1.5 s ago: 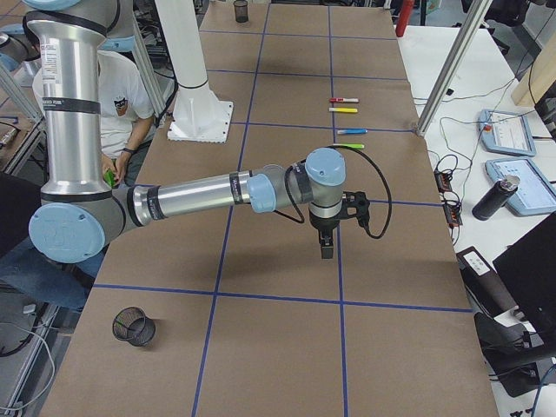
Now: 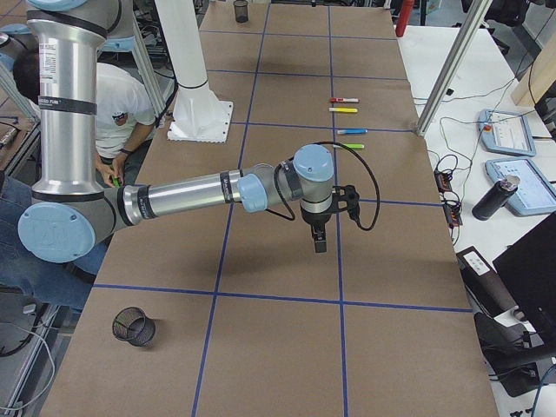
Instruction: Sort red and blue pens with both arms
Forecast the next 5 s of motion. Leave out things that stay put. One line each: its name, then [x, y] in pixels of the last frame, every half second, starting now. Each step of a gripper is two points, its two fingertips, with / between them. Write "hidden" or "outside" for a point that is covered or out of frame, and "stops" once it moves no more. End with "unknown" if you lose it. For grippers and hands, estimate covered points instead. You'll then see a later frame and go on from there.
robot's left gripper: [315, 2]/[313, 8] [317, 1]/[316, 7] [318, 2]/[316, 7] [318, 4]/[316, 10] [328, 19]/[326, 26] [338, 53]/[336, 61] [349, 74]/[347, 84] [348, 84]/[347, 94] [345, 89]/[345, 98] [345, 90]/[345, 100] [348, 94]/[347, 103]
robot's right gripper: [316, 222]/[320, 249] [313, 222]/[317, 249] [311, 224]/[315, 251] [310, 225]/[313, 252] [311, 219]/[312, 245] [311, 210]/[315, 236] stops

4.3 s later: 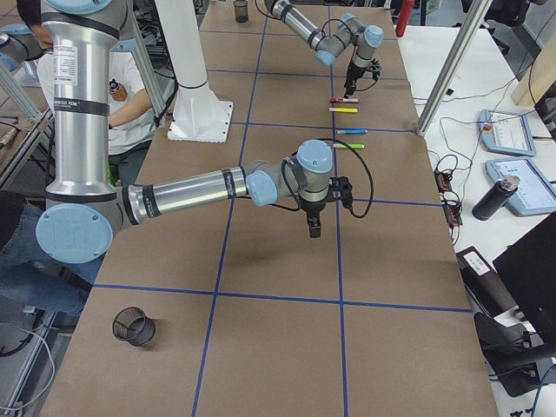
red pen: [344, 100] [344, 100] [344, 100] [344, 100] [344, 94] [344, 88] [338, 72] [327, 48] [314, 25] [306, 13] [304, 12]
robot's left gripper: [345, 90]/[344, 99] [347, 93]/[347, 102] [348, 96]/[348, 104] [347, 100]/[347, 104] [347, 101]/[347, 104] [349, 95]/[349, 97] [344, 75]/[344, 76] [328, 44]/[328, 45] [312, 17]/[313, 18] [308, 16]/[309, 16] [302, 4]/[303, 4]
robot's right gripper: [309, 210]/[313, 235] [308, 211]/[312, 235] [308, 211]/[312, 236] [308, 211]/[312, 236] [308, 211]/[312, 236] [312, 208]/[317, 232] [326, 193]/[329, 217] [334, 175]/[337, 198] [337, 170]/[339, 192] stops

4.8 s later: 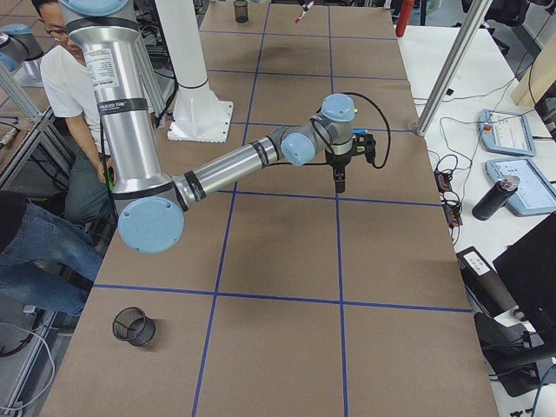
red pen: [304, 12] hidden hidden hidden hidden hidden hidden [243, 9] stops
robot's left gripper: [306, 11]/[307, 12] outside outside outside outside outside outside outside outside outside outside
robot's right gripper: [337, 170]/[339, 192] [337, 170]/[339, 192] [337, 171]/[339, 193] [336, 173]/[338, 194] [335, 173]/[337, 195] [335, 174]/[337, 195] [336, 175]/[338, 196] [336, 175]/[338, 196] [339, 171]/[340, 192] [343, 157]/[343, 177] [342, 142]/[341, 161]

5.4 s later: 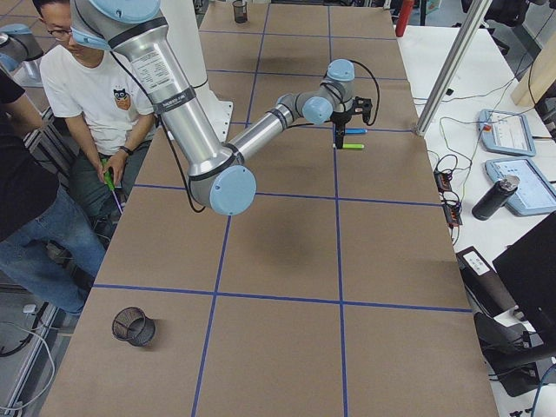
robot's left gripper: outside [341, 13]/[342, 16] [337, 24]/[338, 28] [336, 29]/[337, 33] [333, 28]/[334, 32] [330, 26]/[330, 30] [330, 25]/[330, 29] stops
robot's right gripper: [341, 128]/[340, 146] [349, 117]/[348, 133] [350, 116]/[353, 130] [345, 120]/[348, 133] [344, 125]/[348, 136] [343, 126]/[346, 136] [346, 127]/[350, 136] [348, 129]/[352, 137] [350, 133]/[351, 135] [355, 124]/[356, 126] [352, 125]/[353, 127]

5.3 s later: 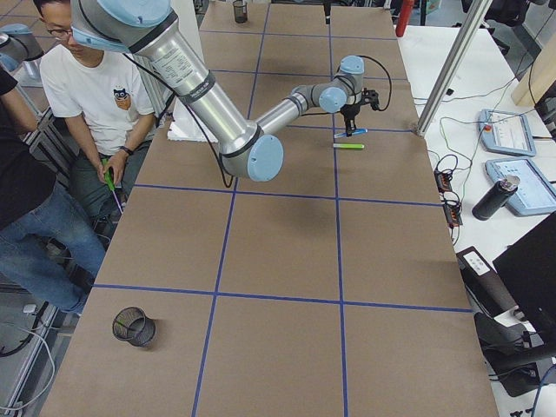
blue pen: [351, 133] [359, 156] [366, 180] [366, 204] [344, 230] [322, 256] [282, 269] [229, 277] [177, 291] [154, 297] [152, 296]
robot's right gripper: [347, 135]/[348, 138] [342, 152]/[343, 155] [357, 172]/[358, 175] [370, 204]/[371, 208] [365, 234]/[366, 239] [333, 259]/[334, 265] [276, 266]/[277, 272] [213, 281]/[213, 287] [166, 291]/[166, 297] [155, 295]/[154, 301] [156, 293]/[155, 299]

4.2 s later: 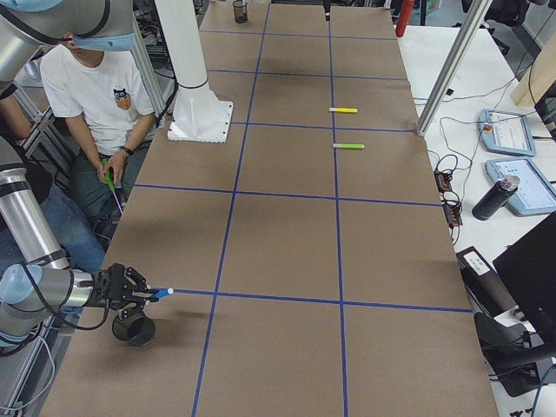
blue pen: [155, 297] [153, 297] [151, 297] [150, 300] [147, 305] [142, 311] [137, 316] [137, 324] stops
robot's right gripper: [158, 294]/[157, 300] [154, 295]/[154, 300] [158, 292]/[157, 298] [153, 299]/[152, 305] [145, 304]/[143, 309] [141, 309]/[139, 315] [139, 313]/[137, 319] [141, 309]/[135, 325] [150, 294]/[141, 326] [213, 290]/[208, 325] [295, 273]/[296, 308]

